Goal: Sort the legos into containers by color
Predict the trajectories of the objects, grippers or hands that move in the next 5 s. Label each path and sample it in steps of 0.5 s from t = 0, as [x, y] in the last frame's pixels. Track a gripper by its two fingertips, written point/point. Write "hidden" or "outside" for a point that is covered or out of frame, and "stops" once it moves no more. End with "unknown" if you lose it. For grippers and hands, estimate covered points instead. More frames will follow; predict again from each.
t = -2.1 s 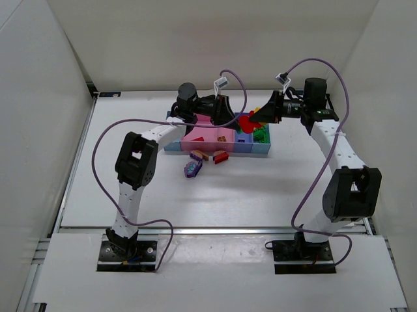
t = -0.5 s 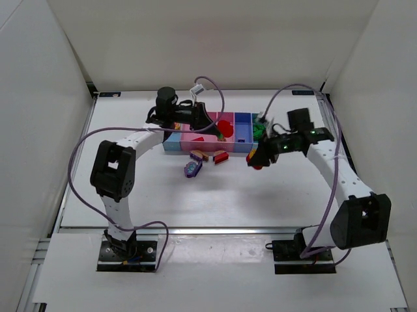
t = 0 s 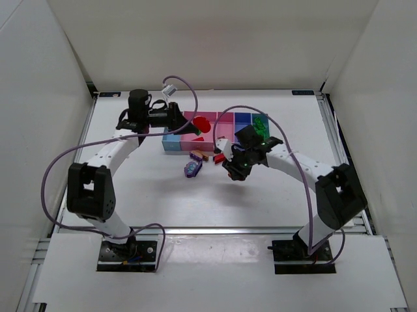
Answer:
red rounded lego with flower print: [202, 124] [187, 127] [185, 130] [193, 134] [202, 135] [207, 134] [212, 130] [218, 124] [220, 120] [207, 125] [205, 129]
small green lego: [197, 133] [183, 135] [181, 138] [189, 141] [197, 142] [202, 141] [204, 140] [195, 136] [185, 131] hidden hidden
robot's left gripper: [196, 128]/[198, 129] [178, 131]/[180, 132] [177, 133]/[180, 134] [188, 139]/[189, 141] [200, 137]/[199, 140] [203, 135]/[202, 138] [206, 135]/[205, 138] [207, 146]/[207, 149] [179, 122]/[184, 125] [168, 120]/[174, 122] [175, 116]/[180, 116]
robot's right gripper: [233, 178]/[236, 172] [226, 175]/[229, 167] [219, 159]/[226, 148] [218, 122]/[222, 119] [207, 132]/[207, 128] [207, 136]/[207, 132] [208, 135]/[209, 133] [235, 116]/[236, 114] [212, 123]/[216, 121] [202, 129]/[207, 128] [201, 127]/[214, 122]

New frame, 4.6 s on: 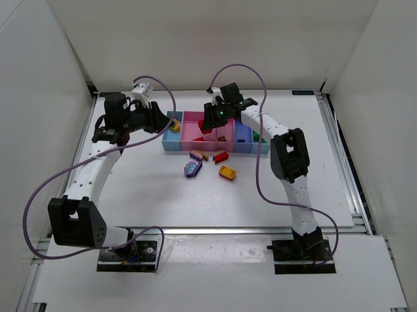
small green lego: hidden hidden [230, 117] [247, 125] [256, 130] [257, 130] [258, 131] [258, 131] hidden [258, 131] [258, 131]
robot's left gripper: [168, 120]/[174, 122] [183, 113]/[188, 114] [230, 115]/[234, 116] [256, 127]/[258, 130] [259, 126]/[262, 129] [260, 119]/[265, 126] [209, 94]/[218, 97] [160, 90]/[173, 94] [149, 99]/[163, 102] stops
robot's right gripper: [202, 129]/[207, 128] [206, 122]/[220, 116] [281, 117]/[302, 115] [294, 131]/[315, 132] [295, 131]/[314, 132] [292, 133]/[310, 134] [246, 161]/[253, 149] [226, 179]/[231, 167] [223, 169]/[231, 157] [221, 174]/[228, 162] [225, 174]/[229, 166]

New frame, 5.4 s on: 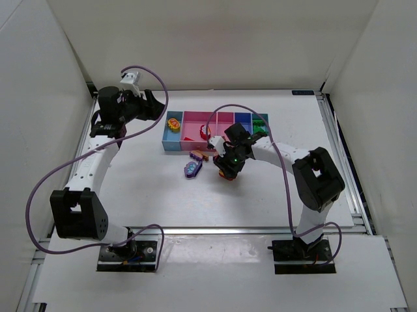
yellow curved lego: [227, 172] [225, 169] [224, 148] [224, 126] [213, 124] [206, 123] [208, 121] [210, 119] [218, 114] [233, 109] [237, 112]
plain red lego brick: [227, 175] [224, 173] [222, 152] [219, 130] [209, 128] [202, 127] [200, 129] [199, 132] [199, 135] [201, 128] [199, 121]
robot's left gripper: [153, 103]/[166, 106] [154, 103]/[166, 106] [167, 124]/[172, 125] [179, 133]/[179, 133] [191, 126]/[190, 127] [195, 124]/[195, 125] [199, 123]/[198, 124] [199, 124]/[199, 125] [199, 139]/[199, 139] [197, 115]/[201, 116] [197, 125]/[203, 126]
robot's right gripper: [226, 178]/[231, 169] [227, 176]/[230, 171] [229, 137]/[233, 135] [225, 127]/[227, 128] [212, 126]/[213, 127] [206, 125]/[207, 125] [202, 125]/[203, 125] [204, 123]/[205, 123] [226, 110]/[228, 110] [234, 111]/[235, 111] [239, 113]/[241, 113]

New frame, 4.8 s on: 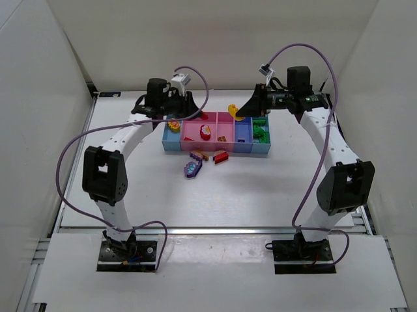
yellow curved lego: [236, 112] [239, 112] [230, 116] [184, 122] [175, 126] [173, 130] [172, 137] [172, 137] hidden hidden hidden
plain red lego brick: [201, 116] [197, 126] [196, 137] stops
robot's left gripper: [197, 112]/[203, 114] [194, 124]/[200, 126] [180, 103]/[193, 104] [126, 98]/[139, 91] [123, 117]/[129, 105] [123, 116]/[130, 106] [137, 121]/[146, 117] [170, 148]/[178, 155] [178, 165]/[181, 180] [187, 162]/[191, 178] [188, 162]/[192, 179]
robot's right gripper: [236, 113]/[239, 113] [239, 113]/[242, 113] [233, 116]/[236, 115] [184, 125]/[187, 123] [174, 128]/[178, 125] [171, 130]/[178, 126] [181, 125]/[191, 119] [234, 108]/[246, 99] [237, 122]/[248, 113] [242, 122]/[252, 114] [246, 122]/[257, 114]

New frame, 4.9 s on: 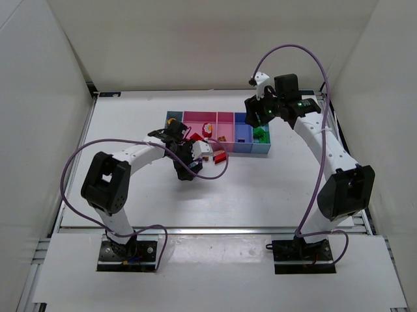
purple rounded lego with blue flower: [191, 169] [191, 169] hidden hidden [192, 158] hidden hidden hidden hidden hidden hidden
dark purple lego brick: [197, 168] hidden hidden hidden [197, 157] hidden hidden hidden [197, 133] hidden hidden
robot's left gripper: [188, 162]/[192, 179] [190, 159]/[194, 175] [190, 161]/[193, 173] [188, 164]/[191, 175] [185, 163]/[189, 173] [188, 146]/[194, 158] [180, 139]/[190, 149] [182, 132]/[192, 143] [185, 132]/[195, 143] stops
robot's right gripper: [245, 121]/[257, 113] [248, 122]/[260, 115] [251, 121]/[262, 114] [250, 121]/[261, 114] [247, 122]/[257, 116] [229, 126]/[237, 126] [207, 133]/[212, 134] [201, 134]/[207, 135] [198, 132]/[204, 132] [196, 131]/[202, 131] [196, 129]/[199, 129]

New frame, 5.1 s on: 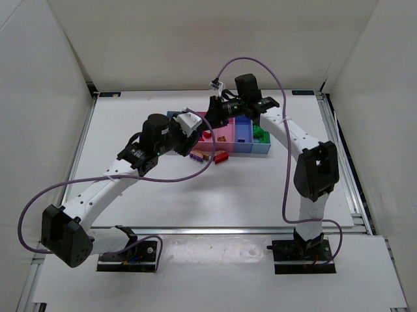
purple rounded lego with blue flower: hidden hidden hidden hidden hidden hidden [221, 113] [234, 114] [238, 119] [240, 122] [240, 130]
dark purple lego brick: hidden hidden [222, 121] [238, 127] [246, 133] [246, 135] stops
robot's left gripper: [187, 130]/[197, 141] [187, 130]/[197, 141] [184, 128]/[195, 138] [182, 122]/[193, 132] [182, 116]/[194, 125] [186, 111]/[197, 120] [214, 112]/[223, 120] [232, 115]/[239, 120] [236, 119]/[244, 123] stops
robot's right gripper: [197, 129]/[199, 129] [198, 129]/[200, 129] [220, 122]/[222, 122] [239, 127]/[244, 127] [243, 132]/[249, 131] [238, 131]/[251, 128] [261, 109]/[281, 105] [289, 120]/[310, 122] [295, 119]/[316, 123] [293, 120]/[313, 123] [290, 120]/[310, 123]

